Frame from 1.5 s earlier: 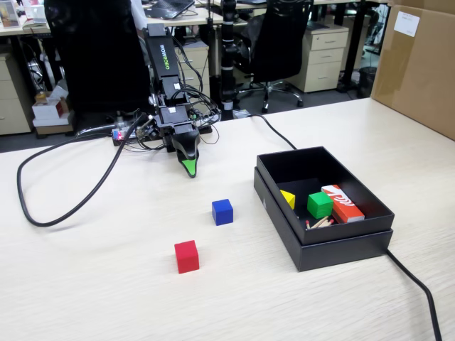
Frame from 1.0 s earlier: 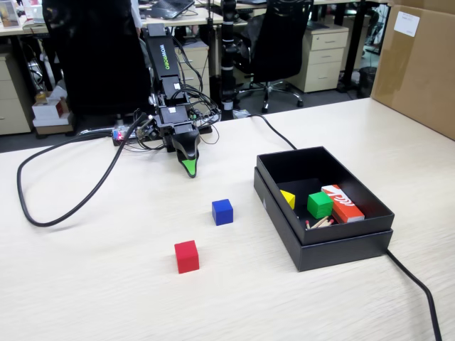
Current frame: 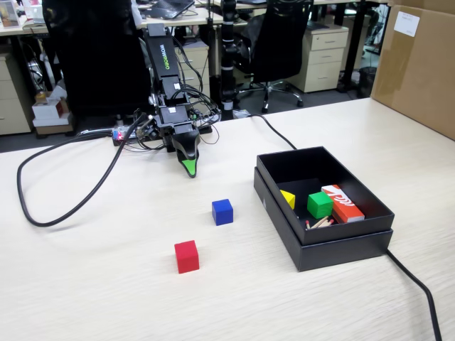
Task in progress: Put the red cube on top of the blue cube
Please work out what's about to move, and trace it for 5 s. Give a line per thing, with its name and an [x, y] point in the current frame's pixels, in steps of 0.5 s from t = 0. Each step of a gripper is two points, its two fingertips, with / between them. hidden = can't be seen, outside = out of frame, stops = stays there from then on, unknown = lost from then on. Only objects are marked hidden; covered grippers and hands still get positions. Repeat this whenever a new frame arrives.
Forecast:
black robot gripper: [193, 177]/[192, 158] [193, 177]/[192, 158] [193, 177]/[192, 158] [192, 174]/[193, 160] [192, 170]/[194, 162] [189, 193]/[191, 190] [183, 228]/[182, 231] [182, 245]/[182, 256] [188, 250]/[191, 265] stops

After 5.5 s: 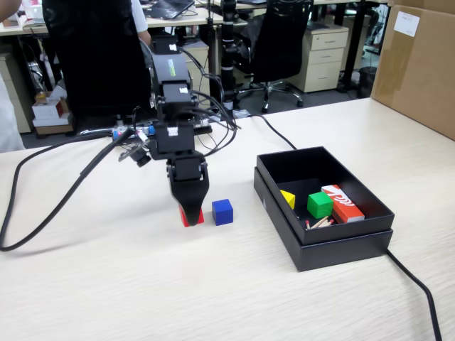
red cube: [191, 212] [205, 192] [219, 173] [223, 184] [221, 190] [220, 191] [220, 192] [218, 194] [221, 200] stops
black robot gripper: [191, 212]/[193, 225] [204, 194]/[206, 205] [218, 175]/[220, 184] [222, 185]/[224, 196] [220, 191]/[221, 202] [219, 192]/[220, 203] [219, 193]/[220, 204] [217, 195]/[218, 206] [219, 195]/[222, 205] [216, 182]/[224, 183] [211, 170]/[222, 165]

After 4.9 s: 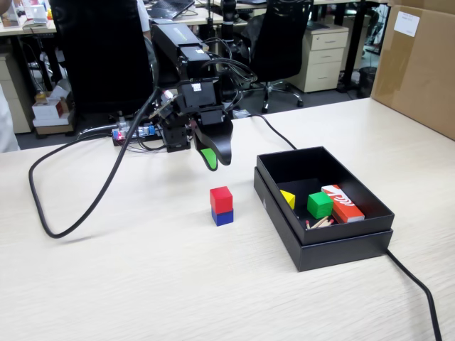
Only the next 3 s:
black robot gripper: [214, 170]/[226, 165] [197, 168]/[206, 164] [194, 172]/[200, 159] [197, 177]/[201, 156] stops

